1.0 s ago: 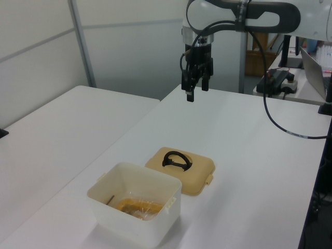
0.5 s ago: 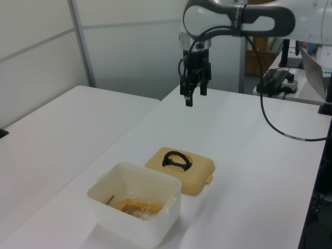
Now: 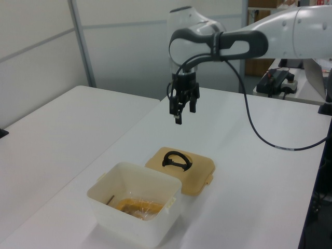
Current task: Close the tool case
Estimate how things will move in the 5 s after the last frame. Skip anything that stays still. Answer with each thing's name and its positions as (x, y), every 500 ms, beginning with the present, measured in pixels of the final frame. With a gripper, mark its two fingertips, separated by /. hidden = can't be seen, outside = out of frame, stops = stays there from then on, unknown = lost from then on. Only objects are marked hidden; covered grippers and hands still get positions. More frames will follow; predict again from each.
tan case lid with black handle: (179, 170) (179, 170) (179, 170) (179, 170) (179, 170) (179, 169) (179, 167) (183, 149) (184, 136) (177, 138) (162, 158)
gripper: (193, 112)/(180, 123) (183, 132)/(171, 144) (179, 141)/(167, 154) (180, 147)/(167, 160) (181, 152)/(171, 163) (179, 157)/(175, 162) (180, 153)/(179, 155) (184, 136)/(182, 137) (185, 122)/(183, 123) (178, 123)/(176, 124) (163, 140)/(161, 142)

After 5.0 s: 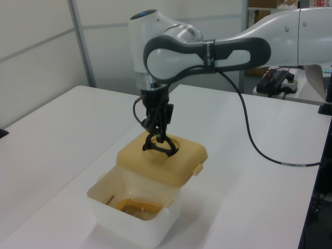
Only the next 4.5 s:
tan case lid with black handle: (162, 158) (155, 180) (146, 186) (139, 186) (137, 189) stops
gripper: (163, 140)/(161, 142) (155, 161)/(153, 163) (146, 166)/(144, 169) (140, 166)/(138, 168) (136, 172)/(134, 174) (138, 170)/(128, 180) (144, 160)/(126, 179) (163, 130)/(148, 148) (181, 104)/(169, 120) (187, 99)/(175, 114)

